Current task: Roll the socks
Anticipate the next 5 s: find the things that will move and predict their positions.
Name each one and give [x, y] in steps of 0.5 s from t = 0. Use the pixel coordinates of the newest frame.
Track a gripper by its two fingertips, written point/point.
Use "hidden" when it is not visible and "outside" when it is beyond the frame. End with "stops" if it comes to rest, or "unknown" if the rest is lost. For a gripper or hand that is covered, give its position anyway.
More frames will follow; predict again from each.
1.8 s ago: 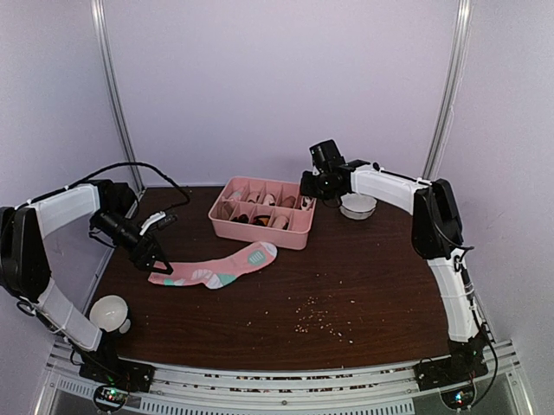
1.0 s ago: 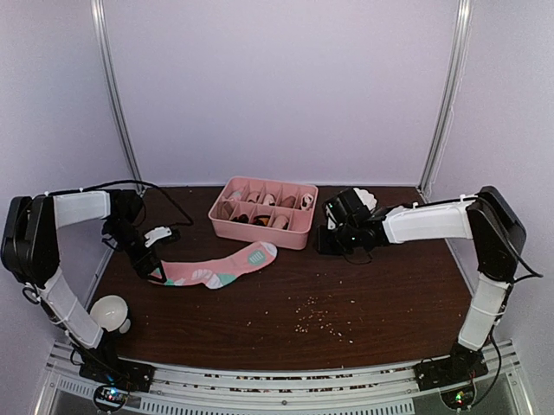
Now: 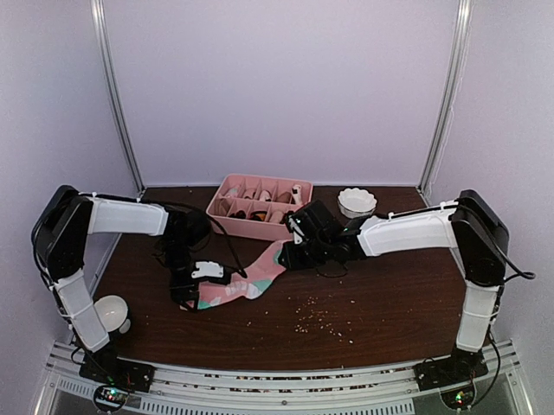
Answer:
pink patterned sock: [241, 282] [244, 295] [250, 302] [250, 301] [254, 298] [275, 294] [286, 291] [288, 290] stops
robot's left gripper: [196, 292]/[194, 312] [210, 310]/[198, 332] [151, 228]/[163, 252] [134, 248]/[145, 278] [147, 266]/[149, 298] [179, 276]/[170, 305] [168, 276]/[162, 309] [171, 278]/[164, 311] [174, 282]/[166, 313] [175, 285]/[167, 316] [199, 292]/[186, 324]
robot's right gripper: [281, 259]/[288, 258] [270, 286]/[274, 285] [285, 277]/[288, 276] [266, 274]/[274, 270] [243, 318]/[247, 316] [276, 303]/[281, 300] [277, 310]/[289, 298] [263, 343]/[279, 318] [257, 341]/[269, 318] [260, 334]/[262, 330] [267, 330]/[267, 330]

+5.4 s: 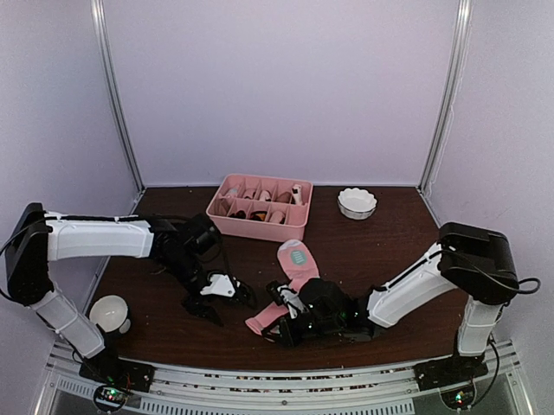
pink patterned sock: [289, 289] [294, 289] [296, 289] [296, 289] [291, 290] [282, 292] [274, 292] stops
robot's left gripper: [234, 307]/[223, 325] [257, 322]/[246, 337] [267, 325]/[257, 338] [266, 328]/[263, 333] [257, 330]/[256, 331] [249, 329]/[249, 331] [239, 331]/[239, 332] [244, 333]/[243, 334] stops
robot's right gripper: [264, 333]/[264, 332] [272, 337]/[272, 337] [276, 337]/[276, 337] [276, 335]/[276, 335] [270, 327]/[294, 316] [277, 311]/[305, 294] [269, 290]/[296, 274] [320, 281]/[349, 267] [289, 354]/[300, 333] [257, 348]/[265, 333] [259, 339]/[263, 333]

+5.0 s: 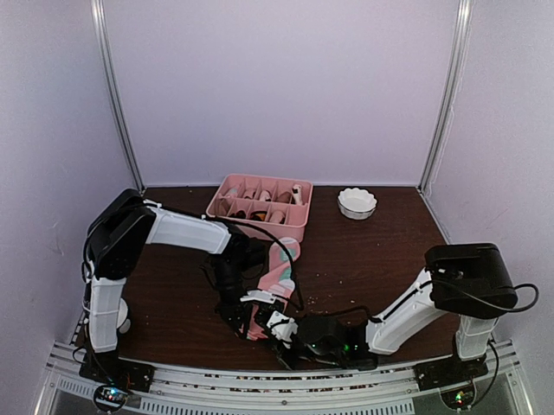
robot's left gripper: [244, 336]/[243, 337] [244, 332]/[240, 339] [243, 315]/[237, 328] [256, 320]/[245, 337] [260, 323]/[254, 336] [261, 327]/[258, 333] [259, 325]/[255, 335] [261, 312]/[257, 324] [260, 320]/[254, 334] [263, 319]/[258, 331] [266, 321]/[263, 330]
robot's right gripper: [259, 339]/[263, 333] [260, 333]/[260, 332] [265, 339]/[266, 339] [271, 338]/[271, 338] stops

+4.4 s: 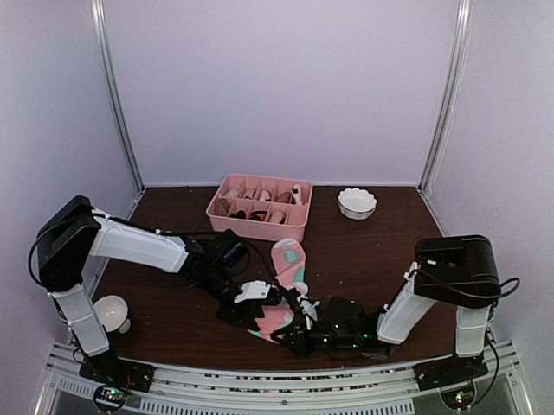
robot's left gripper: [263, 317]/[258, 330] [265, 320]/[261, 330] [266, 322]/[263, 331] [266, 322]/[263, 330] [270, 322]/[267, 329] [272, 322]/[270, 328] [272, 322]/[270, 328] [272, 322]/[269, 329] [251, 307]/[247, 320] [262, 324]/[253, 338] [267, 325]/[260, 336]
robot's right gripper: [272, 335]/[273, 335] [272, 336]/[273, 336] [273, 341]/[284, 331] [309, 328]/[342, 308] [301, 350]/[319, 322] [278, 353]/[282, 334] [278, 346]/[280, 334] [276, 337]/[277, 332] [276, 338]/[277, 337] [281, 338]/[281, 338] [281, 339]/[282, 338]

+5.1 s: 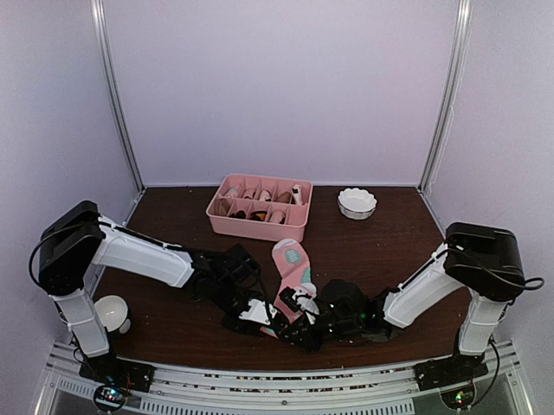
robot's left gripper: [269, 324]/[262, 336] [266, 295]/[250, 330] [213, 204]/[217, 233] [259, 298]/[241, 331] [273, 326]/[262, 342] [275, 326]/[265, 340] [276, 329]/[268, 342] [272, 333]/[271, 337] stops
robot's right gripper: [281, 339]/[282, 338] [280, 339]/[280, 339] [278, 339]/[279, 339] [281, 339]/[281, 339] [282, 339]/[283, 339] [283, 339]/[283, 339] [283, 339]/[283, 339] [283, 339]/[283, 339] [299, 338]/[313, 322] [324, 308]/[347, 293] [299, 348]/[310, 326]

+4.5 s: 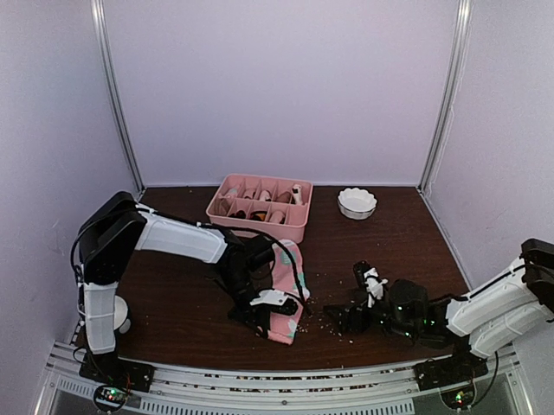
pink patterned sock: [287, 291] [286, 291] [285, 290] [284, 290] [279, 288] stops
robot's left gripper: [267, 334]/[266, 336] [268, 335]/[268, 336] [268, 334]/[267, 335] [268, 333]/[266, 336] [259, 308]/[251, 327] [265, 325]/[254, 343] [262, 319]/[254, 336] [264, 316]/[257, 332] [272, 311]/[266, 325] [269, 304]/[253, 336] [250, 247]/[242, 284]
robot's right gripper: [323, 310]/[347, 293] [297, 348]/[307, 327] [279, 346]/[286, 331] [283, 334]/[284, 333] [288, 328]/[288, 327] [279, 325]/[279, 325] [277, 326]/[277, 326] [277, 327]/[278, 327] [279, 327]/[279, 327] stops

